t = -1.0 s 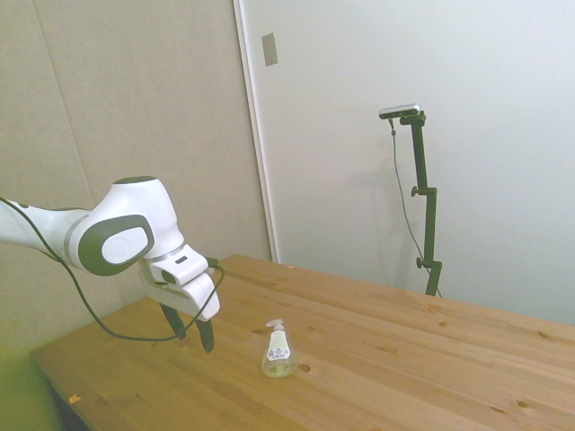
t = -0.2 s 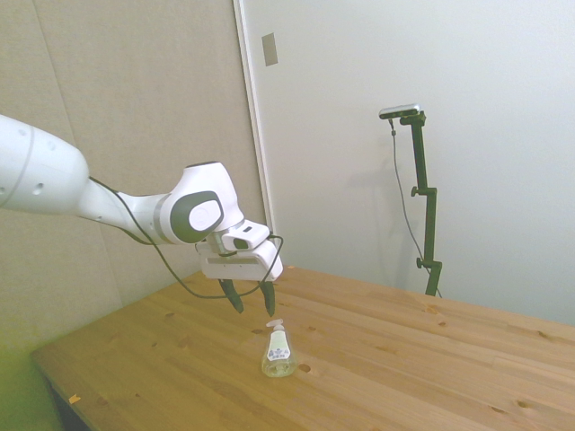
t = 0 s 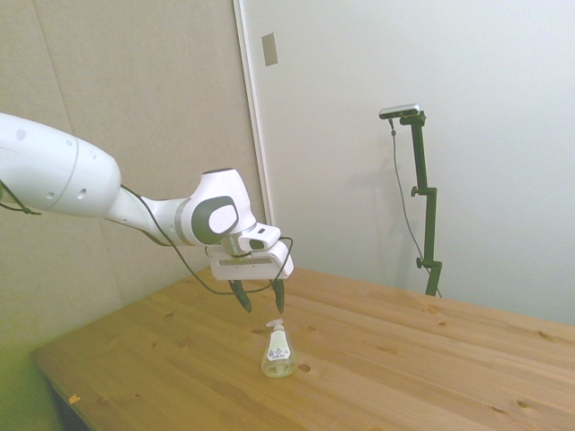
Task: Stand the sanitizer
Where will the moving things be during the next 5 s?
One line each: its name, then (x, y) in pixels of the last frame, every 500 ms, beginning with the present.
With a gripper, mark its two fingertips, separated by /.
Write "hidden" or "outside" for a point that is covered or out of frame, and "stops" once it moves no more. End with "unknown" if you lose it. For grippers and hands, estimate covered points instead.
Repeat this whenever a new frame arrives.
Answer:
clear sanitizer pump bottle: (279, 353) (279, 353) (279, 353) (279, 353) (279, 353) (274, 354) (269, 353) (263, 332) (282, 311) (302, 294) (328, 292)
gripper: (279, 308)/(251, 307) (290, 315)/(260, 316) (295, 322)/(265, 323) (296, 324)/(265, 324) (292, 327)/(273, 326) (287, 327)/(280, 327) (289, 328)/(289, 328) (292, 305)/(292, 305) (305, 280)/(304, 279) (312, 262)/(312, 262) (330, 254)/(331, 254)

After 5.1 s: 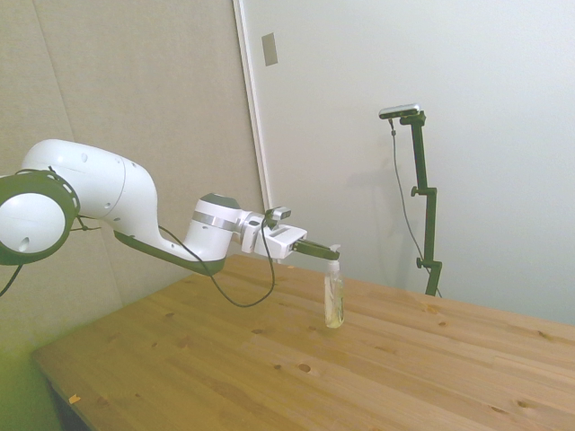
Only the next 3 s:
clear sanitizer pump bottle: (334, 292) (341, 299) stops
gripper: (333, 255)/(333, 255) (340, 263)/(340, 263) (339, 265)/(340, 264) (341, 270)/(343, 264) (341, 274)/(344, 263) (318, 275)/(319, 262) (276, 291)/(271, 276)

